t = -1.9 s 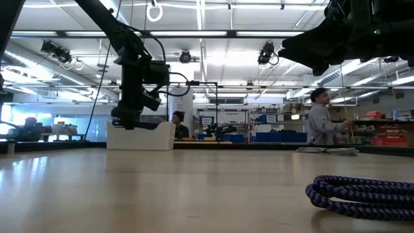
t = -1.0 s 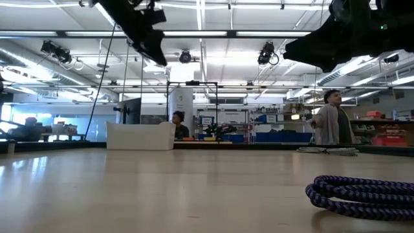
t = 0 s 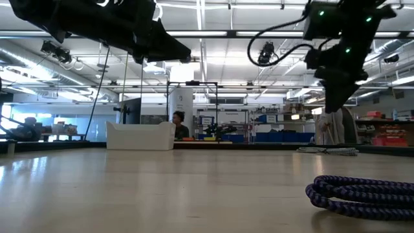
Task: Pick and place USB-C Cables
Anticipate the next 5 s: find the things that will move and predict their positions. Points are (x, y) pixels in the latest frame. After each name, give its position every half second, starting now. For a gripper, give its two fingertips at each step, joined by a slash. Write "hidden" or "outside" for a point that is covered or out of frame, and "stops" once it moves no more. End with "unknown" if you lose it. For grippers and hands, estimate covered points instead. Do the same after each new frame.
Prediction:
black-and-white braided cable: (328, 151) (328, 151) (322, 151) (292, 100) (252, 46) (218, 38) (213, 39) (196, 38) (164, 69) (141, 118) (142, 128)
robot's left gripper: (189, 55)/(192, 52) (188, 54)/(191, 50) (188, 53)/(191, 50) (193, 58)/(196, 55) (210, 51)/(213, 38) (209, 33)/(212, 13) (217, 24)/(217, 20) (195, 9)/(196, 9) (170, 73)/(170, 73) (152, 121)/(152, 122) (151, 135)/(150, 137)
robot's right gripper: (327, 112)/(333, 110) (315, 139)/(328, 137) (324, 157)/(328, 157) (274, 99)/(275, 100) (247, 42)/(247, 44) (216, 43)/(216, 44) (217, 43)/(216, 49) (267, 52)/(265, 61) (275, 64)/(272, 73) (273, 69)/(271, 77) (273, 70)/(271, 79)

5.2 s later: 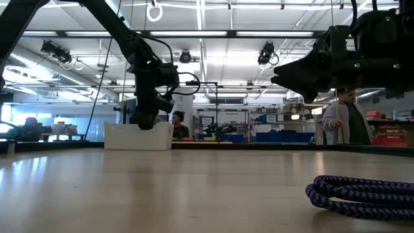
purple braided cable: (366, 197) (366, 197) (366, 197) (366, 197) (366, 197) (366, 198) (343, 183) (261, 145) (179, 96) (140, 100) (131, 119)
robot's left gripper: (150, 134)/(148, 137) (157, 81)/(160, 86) (200, 33)/(203, 27) (261, 37)/(264, 28) (354, 100)/outside (391, 202)/outside outside (223, 153)/(225, 155) (171, 86)/(172, 87) (123, 91)/(123, 91) (130, 124)/(130, 125)
robot's right gripper: (273, 71)/(271, 79) (273, 71)/(271, 79) (287, 62)/(283, 72) (287, 39)/(283, 52) (287, 57)/(283, 71) (303, 49)/(295, 66) (309, 52)/(300, 69) (308, 61)/(299, 77) (293, 73)/(290, 83) (274, 76)/(276, 81) (269, 77)/(273, 80)

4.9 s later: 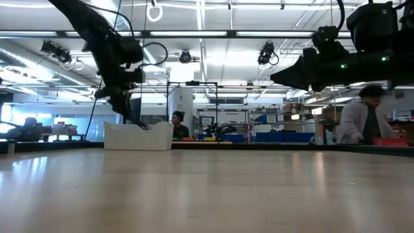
robot's left gripper: (129, 118)/(129, 118) (132, 130)/(130, 132) (151, 69)/(157, 67) (174, 46)/(176, 39) (173, 42)/(175, 35) (173, 43)/(175, 36) (173, 43)/(175, 35) (173, 43)/(175, 36) (173, 46)/(174, 39) (172, 49)/(174, 42) (170, 53)/(172, 46)
robot's right gripper: (269, 77)/(273, 80) (269, 80)/(274, 81) (274, 103)/(274, 103) outside outside outside outside outside outside outside outside

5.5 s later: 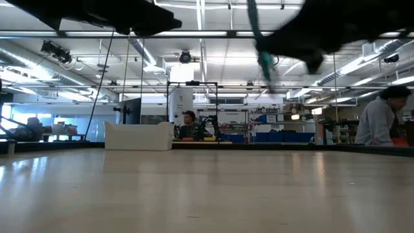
teal braided cable: (261, 43) (210, 26) (204, 31) (193, 33) (162, 38) (139, 93) (139, 111) hidden hidden hidden hidden
robot's left gripper: (181, 24)/(175, 17) outside outside outside (181, 30)/(181, 30) (157, 85)/(157, 85) (155, 105)/(155, 105) (156, 117)/(156, 118) (151, 128)/(152, 130) (145, 91)/(146, 94) (145, 52)/(147, 51)
robot's right gripper: (260, 51)/(260, 52) (203, 10)/(203, 11) (202, 19)/(202, 20) (202, 31)/(203, 35) (244, 62)/(246, 65) (277, 72)/(277, 73) (281, 68)/(282, 69) (277, 70)/(278, 70) (277, 70)/(278, 70) (290, 69)/(290, 69) (323, 52)/(322, 54)

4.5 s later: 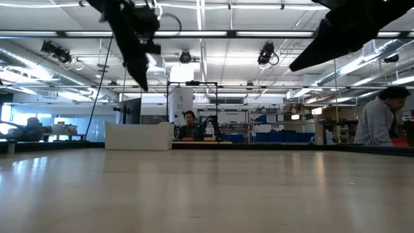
robot's left gripper: (145, 91)/(146, 94) (145, 52)/(147, 51) (148, 40)/(147, 33) (136, 26)/(136, 26) (128, 33)/(128, 33) (118, 35)/(118, 35) (111, 35)/(111, 35) (105, 47)/(105, 46) (107, 48)/(107, 48) (104, 64)/(104, 63) (105, 61)/(104, 61)
robot's right gripper: (290, 69)/(290, 69) (323, 52)/(322, 54) (335, 26)/(334, 26) (341, 11)/(341, 11) (326, 31)/(326, 31) (324, 40)/(324, 40) (324, 43)/(324, 43) (317, 59)/(317, 59) (318, 65)/(318, 65) stops

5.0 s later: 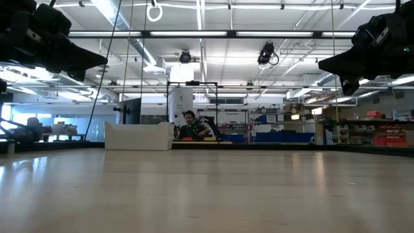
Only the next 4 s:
robot's left gripper: (105, 61)/(104, 61) (96, 52)/(94, 51) stops
robot's right gripper: (319, 65)/(318, 65) (325, 57)/(325, 57) stops

